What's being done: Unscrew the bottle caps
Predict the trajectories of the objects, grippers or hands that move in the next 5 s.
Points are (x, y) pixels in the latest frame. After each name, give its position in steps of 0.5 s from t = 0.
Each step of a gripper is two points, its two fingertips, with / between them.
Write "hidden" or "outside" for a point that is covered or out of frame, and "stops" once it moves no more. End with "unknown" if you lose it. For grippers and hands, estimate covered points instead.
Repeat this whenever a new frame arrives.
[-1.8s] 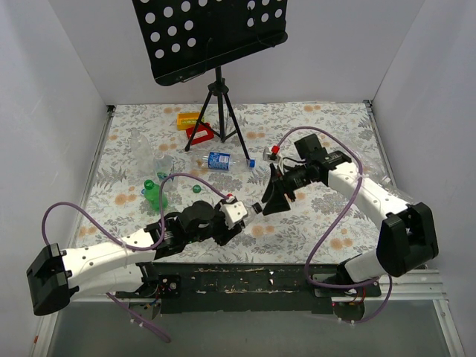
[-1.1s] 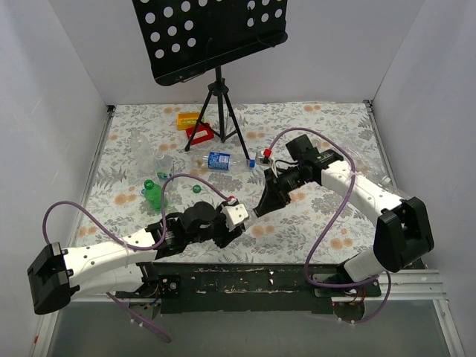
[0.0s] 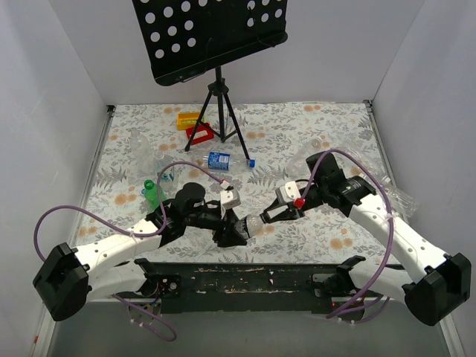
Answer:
robot's left gripper: (245, 231)/(247, 243) (242, 224)/(246, 236) (239, 221)/(245, 234) (241, 221)/(246, 234) (241, 223)/(247, 236) (244, 228)/(246, 238) (240, 228)/(243, 237) (235, 225)/(239, 237) (234, 224)/(240, 237) (237, 226)/(243, 239) (240, 223)/(246, 236)
robot's right gripper: (267, 218)/(265, 212) (274, 215)/(273, 195) (268, 215)/(269, 208) (264, 214)/(265, 212) (265, 215)/(265, 211) (266, 213)/(264, 206) (269, 210)/(268, 207) (271, 216)/(267, 195) (273, 210)/(274, 195) (266, 212)/(268, 204) (261, 218)/(262, 214)

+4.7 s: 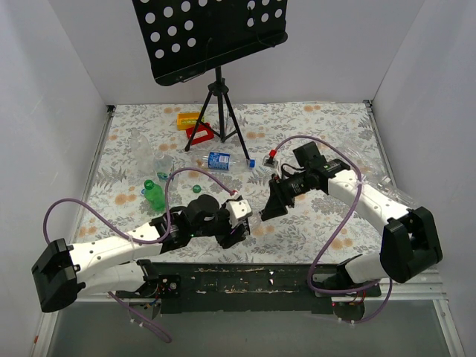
robot's right gripper: (261, 218)/(263, 212) (261, 218)/(262, 214) (261, 214)/(262, 210) (264, 215)/(263, 210) (265, 216)/(262, 206) (272, 214)/(269, 194) (267, 212)/(269, 204) (265, 212)/(268, 208) (265, 210)/(267, 209) stops

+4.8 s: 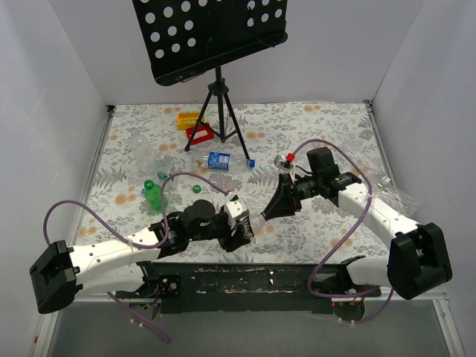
black bottle cap: (266, 215) (266, 216) (267, 214) (266, 217) (266, 216) (266, 215) (267, 213) (269, 210) (271, 206) (296, 242) (320, 255)
robot's left gripper: (244, 227)/(250, 239) (249, 234)/(250, 244) (246, 228)/(249, 240) (242, 229)/(246, 241) (242, 225)/(248, 237) (244, 224)/(249, 237) (247, 229)/(249, 240) (244, 239)/(244, 249) (239, 230)/(243, 240) (238, 226)/(243, 237) (236, 223)/(241, 234)
robot's right gripper: (265, 215)/(265, 211) (267, 217)/(264, 210) (267, 215)/(265, 209) (269, 207)/(269, 194) (266, 218)/(270, 213) (265, 214)/(266, 212) (269, 215)/(266, 209) (272, 209)/(270, 201) (269, 212)/(268, 203) (271, 211)/(270, 196) (280, 210)/(281, 197)

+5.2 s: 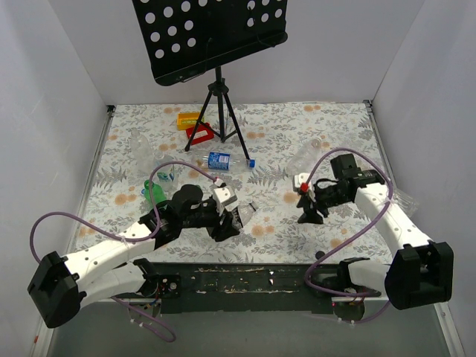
small clear bottle with dark label: (237, 218) (236, 216) (236, 216) (221, 200) (186, 186) (186, 186) (222, 197) (230, 188) (234, 181) (235, 177) (231, 177)
black bottle cap: (320, 255) hidden hidden hidden hidden (202, 200) hidden hidden hidden hidden hidden
robot's left gripper: (234, 220)/(240, 231) (233, 219)/(239, 230) (232, 219)/(238, 230) (222, 200)/(230, 212) (181, 182)/(194, 189) (188, 186)/(200, 194) (224, 199)/(233, 208) (234, 190)/(242, 198) (238, 184)/(247, 190) (239, 180)/(248, 186) (240, 176)/(249, 181)
robot's right gripper: (297, 222)/(296, 208) (323, 262)/(315, 245) (321, 260)/(316, 250) (289, 240)/(287, 234) (219, 207)/(220, 202) (220, 207)/(223, 194) (262, 220)/(260, 205) (254, 216)/(251, 203) (248, 199)/(245, 187) (240, 202)/(240, 192) (238, 199)/(237, 196)

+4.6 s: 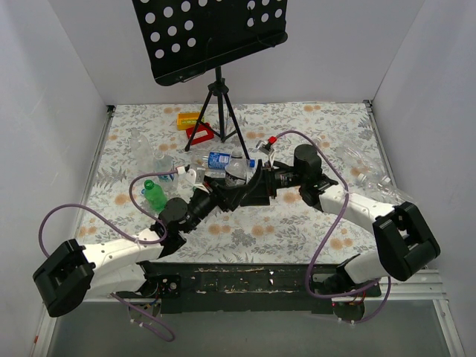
small clear bottle with dark label: (236, 176) (230, 177) (227, 180) (230, 184) (233, 189) (238, 190) (242, 190) (239, 193) (233, 200) (218, 203) (190, 195)
robot's left gripper: (240, 179)/(249, 185) (240, 177)/(249, 182) (236, 187)/(244, 196) (241, 193)/(249, 202) (237, 185)/(255, 201) (233, 185)/(250, 199) (233, 185)/(250, 199) (237, 186)/(249, 196) (229, 193)/(241, 204) (213, 196)/(226, 204) (181, 191)/(197, 193)
robot's right gripper: (239, 202)/(239, 194) (240, 202)/(238, 196) (249, 183)/(246, 168) (235, 178)/(234, 174) (228, 178)/(228, 172) (228, 185)/(229, 177) (230, 186)/(231, 178) (229, 187)/(230, 178) (235, 185)/(237, 168) (253, 180)/(254, 163) (259, 200)/(256, 184)

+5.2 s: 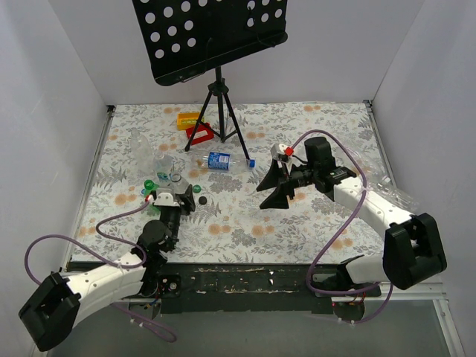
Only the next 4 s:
robot's left gripper: (173, 183)/(189, 184) (169, 187)/(185, 187) (169, 185)/(184, 185) (166, 184)/(187, 185) (164, 180)/(189, 181) (164, 164)/(192, 164) (176, 142)/(205, 146) (197, 138)/(222, 145) (200, 142)/(224, 149)
robot's right gripper: (259, 205)/(256, 189) (261, 206)/(257, 190) (263, 207)/(258, 191) (264, 206)/(260, 190) (265, 206)/(260, 190) (266, 207)/(261, 191) (281, 187)/(286, 168) (323, 150)/(345, 140) (336, 144)/(363, 138)

